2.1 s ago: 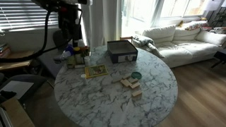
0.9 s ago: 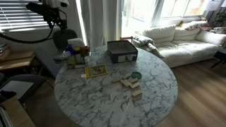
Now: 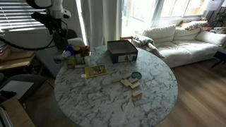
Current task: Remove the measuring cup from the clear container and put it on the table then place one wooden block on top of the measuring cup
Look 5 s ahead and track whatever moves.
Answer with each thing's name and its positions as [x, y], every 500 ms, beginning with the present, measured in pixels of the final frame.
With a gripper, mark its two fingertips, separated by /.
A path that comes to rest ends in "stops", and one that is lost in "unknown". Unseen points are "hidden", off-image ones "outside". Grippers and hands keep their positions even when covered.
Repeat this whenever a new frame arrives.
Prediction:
translucent measuring cup: [66, 55] [66, 55] [66, 55] [66, 55] [66, 55] [65, 52] [61, 54] [57, 57] [56, 59] [56, 73] [64, 77]
gripper: [62, 41]/[52, 35] [66, 51]/[57, 45] [69, 54]/[60, 49] [69, 56]/[62, 51] [68, 56]/[64, 53] [70, 53]/[66, 51] [64, 52]/[59, 50] [61, 56]/[55, 55] [60, 58]/[53, 56] [62, 72]/[55, 71] [68, 77]/[62, 77]

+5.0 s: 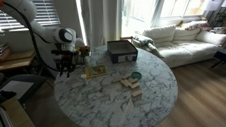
translucent measuring cup: [64, 77] [67, 81] [70, 82] [72, 82] stops
gripper: [68, 77]/[62, 77] [71, 81]/[65, 80] [74, 82]/[68, 82] [79, 79]/[69, 79] [82, 72]/[71, 72] [81, 69]/[70, 69] [94, 74]/[85, 71] [105, 80]/[98, 75] [106, 80]/[100, 74] [115, 84]/[111, 78] [117, 82]/[116, 79]

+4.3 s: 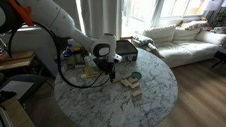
wooden block: [117, 80] [116, 78] [116, 77] [113, 76] [100, 73] [95, 71] [90, 66] [81, 65] [73, 70] [70, 74] [71, 77]
gripper: [111, 81]/[106, 76] [116, 84]/[114, 78] [118, 82]/[117, 80] [115, 77]/[114, 75] [103, 73]/[100, 72] [96, 72]/[93, 71] [95, 68]/[92, 68] [84, 64]/[81, 65] [74, 71]/[70, 71] [72, 74]/[69, 74] [74, 76]/[70, 76]

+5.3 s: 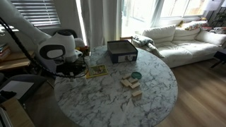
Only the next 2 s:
gripper: [74, 78]/[71, 78] [75, 78]/[71, 79] [78, 77]/[68, 78] [82, 69]/[70, 70] [84, 61]/[71, 61]

